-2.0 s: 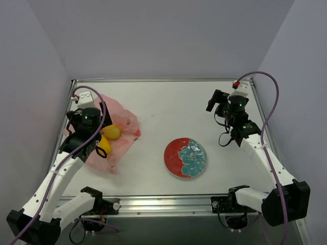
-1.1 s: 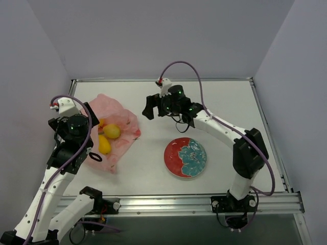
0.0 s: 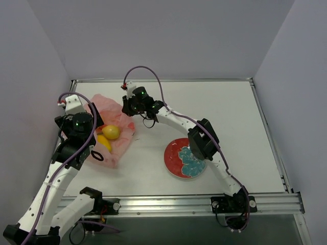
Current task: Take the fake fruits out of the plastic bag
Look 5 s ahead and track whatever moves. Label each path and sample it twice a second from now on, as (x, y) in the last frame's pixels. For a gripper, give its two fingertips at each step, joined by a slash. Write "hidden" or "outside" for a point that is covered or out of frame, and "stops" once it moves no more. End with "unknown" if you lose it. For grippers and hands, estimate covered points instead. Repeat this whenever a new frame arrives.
pink plastic bag: (102, 131) (104, 132) (104, 132) (104, 132) (104, 131) (111, 129) (131, 120) (148, 117) (151, 117) stops
yellow mango: (104, 143) (105, 143) (105, 143) (105, 143) (104, 143) (108, 139) (127, 131) (141, 128) (145, 129) (145, 129) hidden
yellow pear: (111, 132) (111, 132) (111, 132) (111, 132) (112, 132) (115, 130) (134, 122) (155, 121) (161, 122) stops
robot's left gripper: (73, 121)/(93, 112) (76, 121)/(95, 112) (77, 120)/(97, 112) (77, 120)/(97, 112) (78, 120)/(98, 112) (79, 120)/(99, 113) (83, 120)/(103, 113) (86, 120)/(106, 114) (94, 119)/(114, 116) (107, 119)/(126, 120) (132, 124)/(148, 135)
robot's right gripper: (121, 110)/(121, 110) (129, 119)/(137, 114) (124, 114)/(133, 108) (118, 116)/(125, 110) (121, 113)/(121, 113) (143, 103)/(143, 103) (163, 96)/(163, 96) (186, 102)/(186, 102) (186, 103)/(198, 104) (188, 98)/(204, 99) (190, 121)/(205, 122)

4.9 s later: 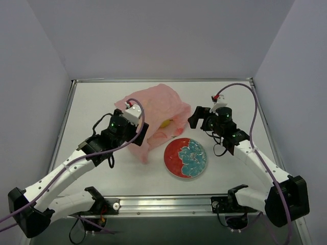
pink plastic bag: (152, 118) (152, 118) (152, 118) (150, 116) (149, 114) stops
yellow mango: hidden hidden hidden (144, 130) (144, 129) (144, 128) (149, 125) (164, 129) (184, 146) (186, 151) (186, 151)
robot's left gripper: (129, 123)/(146, 132) (136, 130)/(151, 141) (140, 135)/(144, 138) (134, 127)/(134, 127) (128, 122)/(128, 122) (128, 122)/(128, 122) (127, 122)/(127, 122) (125, 121)/(125, 121) stops
robot's right gripper: (189, 119)/(204, 120) (192, 124)/(207, 124) (191, 128)/(206, 128) (167, 140)/(179, 136) (144, 134)/(157, 130) (137, 133)/(149, 130) (143, 133)/(151, 131) (161, 140)/(170, 138) (179, 153)/(188, 152) (178, 157)/(191, 155) (171, 138)/(187, 135)

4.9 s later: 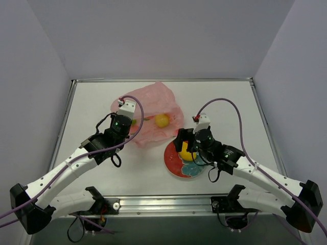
pink plastic bag: (148, 113) (148, 115) (147, 115) (146, 114) (146, 115) (147, 114) (147, 114) (147, 114) (147, 114) (144, 113) (137, 110)
yellow pear: (162, 120) (162, 121) (162, 121) (161, 120) (162, 122) (169, 134) (171, 149) (172, 155) stops
robot's left gripper: (124, 123)/(124, 123) (128, 124)/(128, 124) (132, 126)/(132, 126) (132, 126)/(132, 126) (132, 126)/(132, 126) (132, 126)/(132, 126) (131, 126)/(131, 126) (131, 126)/(131, 126) (131, 126)/(131, 126) (134, 127)/(134, 127) (142, 131)/(142, 131)
robot's right gripper: (173, 142)/(190, 139) (154, 132)/(170, 127) (154, 120)/(170, 117) (154, 122)/(164, 119) (156, 125)/(167, 122) (166, 142)/(177, 139) (166, 157)/(176, 152) (160, 156)/(175, 148) (149, 128)/(166, 122) (138, 124)/(152, 120) (135, 113)/(149, 112)

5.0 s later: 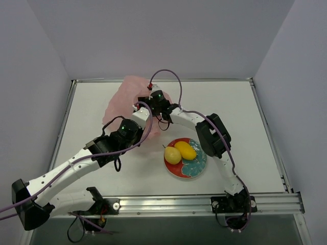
pink plastic bag: (136, 110) (136, 112) (134, 114) (134, 114) (136, 114) (142, 113) stops
red apple: hidden hidden hidden hidden hidden hidden hidden hidden hidden (161, 118) (180, 124)
orange fruit: hidden hidden hidden hidden (131, 109) hidden hidden hidden hidden (154, 107) (154, 107)
robot's left gripper: (142, 131)/(142, 131) (136, 128)/(152, 136) (93, 95)/(115, 90) (100, 111)/(114, 103) (115, 106)/(115, 106) (129, 98)/(129, 98) (128, 96)/(128, 96) (129, 98)/(129, 98) (128, 102)/(128, 102) (124, 101)/(124, 101) (120, 100)/(120, 100)
robot's right gripper: (135, 113)/(148, 112) (133, 115)/(146, 115) (132, 117)/(145, 116) (134, 119)/(145, 118) (135, 119)/(146, 119) (135, 119)/(146, 119) (138, 120)/(149, 120) (142, 121)/(147, 121) (143, 117)/(148, 117) (153, 122)/(159, 122) (177, 125)/(185, 125)

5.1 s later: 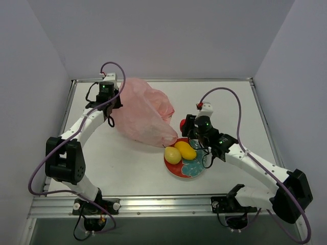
red apple: (186, 126) (199, 145) (199, 155) (199, 159) stops
orange fruit: (154, 107) (154, 107) (154, 107) (154, 107) (154, 107) (154, 107) (154, 107) (153, 108) (154, 108) (152, 112) (155, 114)
robot's left gripper: (120, 100)/(120, 100) (115, 99)/(124, 98) (115, 99)/(126, 97) (115, 99)/(127, 98) (116, 98)/(128, 97) (108, 108)/(121, 105) (107, 130)/(122, 123) (121, 125)/(122, 124) (120, 115)/(120, 115) (125, 99)/(125, 99) (118, 99)/(132, 96)
robot's right gripper: (183, 127)/(191, 128) (195, 146)/(203, 147) (196, 155)/(204, 157) (192, 156)/(209, 161) (189, 146)/(207, 150) (177, 101)/(194, 104) (163, 93)/(178, 94) (157, 99)/(170, 98) (165, 100)/(165, 100) (175, 108)/(175, 108) (170, 105)/(185, 105)

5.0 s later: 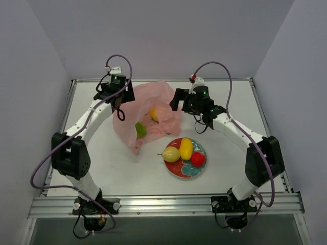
robot's left gripper: (117, 98)/(131, 95) (113, 106)/(129, 104) (115, 114)/(131, 113) (115, 110)/(131, 109) (115, 110)/(131, 109) (115, 110)/(131, 109) (115, 110)/(131, 109) (116, 110)/(132, 110) stops
robot's right gripper: (170, 104)/(185, 104) (152, 120)/(167, 115) (143, 132)/(158, 127) (137, 122)/(153, 120) (137, 122)/(153, 123) (140, 119)/(155, 123) (143, 121)/(155, 125) (148, 121)/(154, 123) (151, 120)/(154, 121) (152, 120)/(154, 121) (157, 123)/(157, 123)

